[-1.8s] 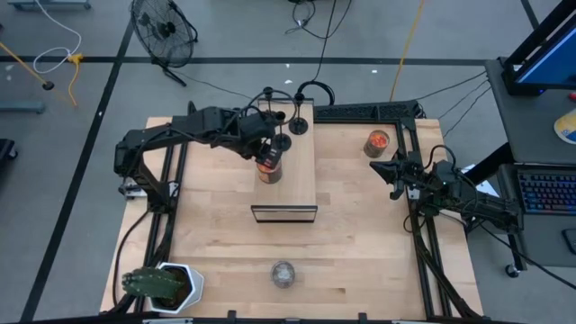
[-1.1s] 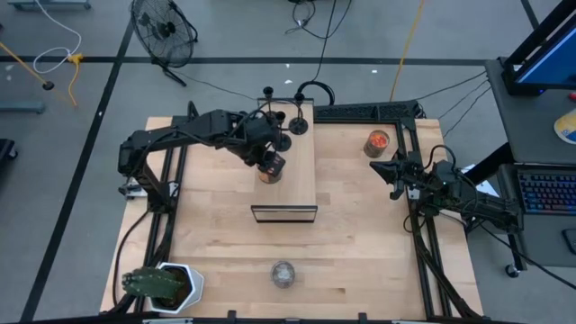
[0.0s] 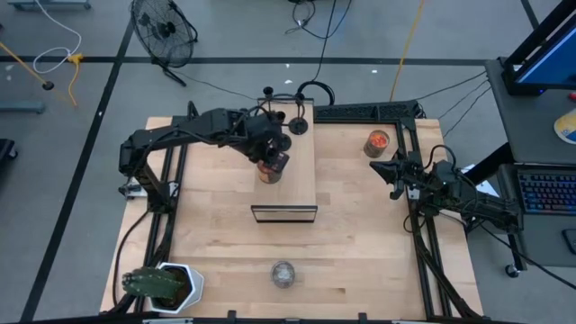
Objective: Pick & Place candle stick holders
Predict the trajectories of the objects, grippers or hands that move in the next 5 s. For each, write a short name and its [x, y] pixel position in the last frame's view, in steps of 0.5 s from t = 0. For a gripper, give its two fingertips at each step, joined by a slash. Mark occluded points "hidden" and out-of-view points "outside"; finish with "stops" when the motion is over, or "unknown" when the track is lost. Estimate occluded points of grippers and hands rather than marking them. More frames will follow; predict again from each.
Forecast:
robot's left gripper: [269, 157]/[276, 161] [260, 142]/[266, 147] [261, 140]/[266, 146] [249, 142]/[253, 148] [234, 153]/[236, 159] stops
robot's right gripper: [371, 163]/[371, 163] [374, 154]/[374, 154] [381, 143]/[381, 143] [378, 130]/[378, 130] [377, 123]/[377, 123] [382, 127]/[382, 127] [379, 127]/[385, 126] [380, 129]/[389, 130] [382, 133]/[389, 135] [377, 140]/[385, 142] [380, 144]/[388, 147]

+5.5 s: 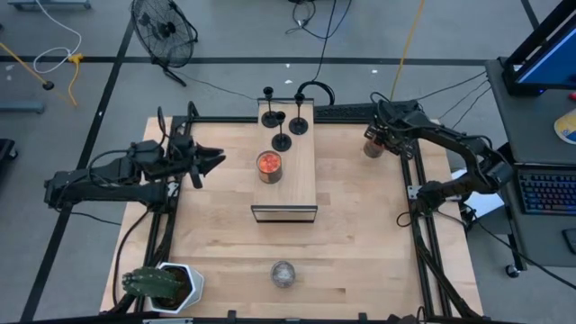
red candle in glass holder: [376, 144] [374, 146] [372, 147] [368, 153] [357, 161] [343, 156] [327, 157] [310, 163] [303, 167] stops
robot's right gripper: [382, 147]/[388, 151] [388, 145]/[388, 145] [385, 146]/[385, 146] [379, 148]/[379, 148] [369, 155]/[369, 155] [356, 147]/[356, 147] [340, 143]/[340, 143] [318, 148]/[318, 148] [309, 151]/[309, 151] stops

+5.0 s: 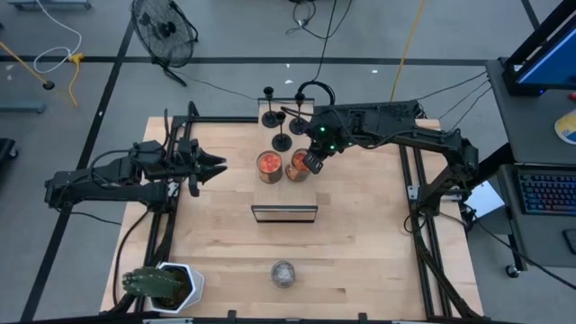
robot's left gripper: [227, 160]/[228, 167] [227, 160]/[228, 167] [227, 160]/[228, 167] [227, 161]/[228, 168] [227, 158]/[227, 165] [232, 149]/[232, 155] [250, 170]/[251, 176] [262, 200]/[264, 207] [270, 235]/[274, 242] [270, 257]/[277, 262] [276, 250]/[282, 254]
robot's right gripper: [307, 151]/[307, 151] [305, 152]/[305, 151] [301, 153]/[303, 151] [304, 148]/[305, 146] [328, 150]/[328, 150] [345, 146]/[345, 146] [361, 149]/[361, 149] [365, 152]/[365, 152] [371, 150]/[371, 150] [375, 152]/[375, 152] [386, 152]/[386, 152]

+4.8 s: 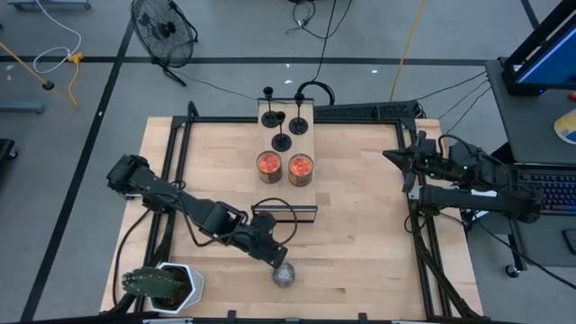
silver glass candle holder: [283, 274] [283, 274] [283, 274] [283, 274] [283, 274] [283, 274] [283, 274] [283, 274] [283, 274] [289, 276] [296, 276]
robot's left gripper: [275, 251]/[282, 255] [274, 259]/[281, 263] [269, 266]/[277, 267] [270, 263]/[277, 264] [271, 263]/[279, 263] [274, 264]/[282, 265] [274, 272]/[282, 273] [272, 268]/[280, 268] [271, 264]/[279, 264] [278, 273]/[286, 274] [281, 274]/[287, 274]
robot's right gripper: [382, 152]/[382, 152] [385, 168]/[385, 168] [383, 175]/[383, 175] [379, 177]/[379, 177] [367, 181]/[367, 181] stops

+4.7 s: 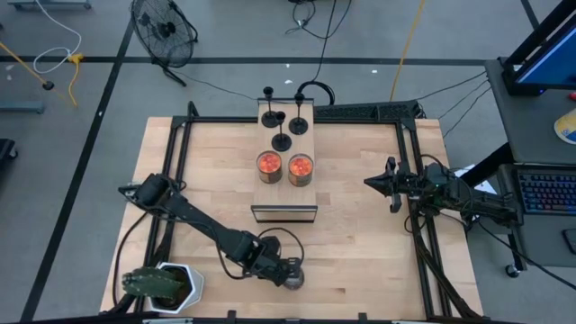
silver glass candle holder: [292, 277] [300, 275] [304, 271] [309, 269] [299, 241] [288, 213] [284, 198] [282, 192] [281, 188] stops
robot's left gripper: [280, 275]/[288, 275] [284, 273]/[286, 273] [290, 269]/[290, 269] [295, 266]/[295, 266] [293, 239]/[293, 239] [276, 211]/[276, 211] [263, 185]/[263, 185] [263, 180]/[263, 180] [266, 178]/[266, 178] stops
robot's right gripper: [365, 181]/[365, 181] [364, 181]/[364, 181] [364, 181]/[364, 181] [365, 181]/[365, 181] [365, 181]/[365, 181] [365, 174]/[365, 174] [366, 171]/[366, 171] stops

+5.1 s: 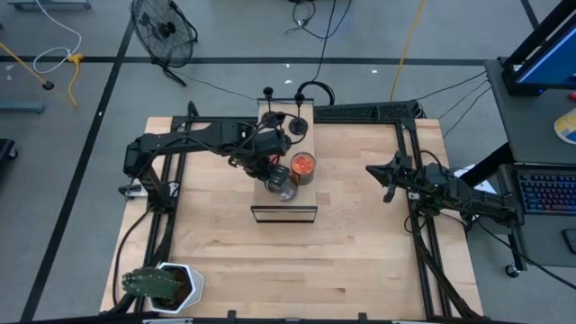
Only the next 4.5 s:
robot's left gripper: [268, 176]/[268, 176] [269, 178]/[270, 179] [269, 180]/[270, 180] [269, 179]/[270, 179] [270, 178]/[271, 178] [276, 171]/[277, 171] [248, 153]/[250, 153] [234, 147]/[235, 148] [235, 150]/[236, 150] [246, 156]/[247, 157]

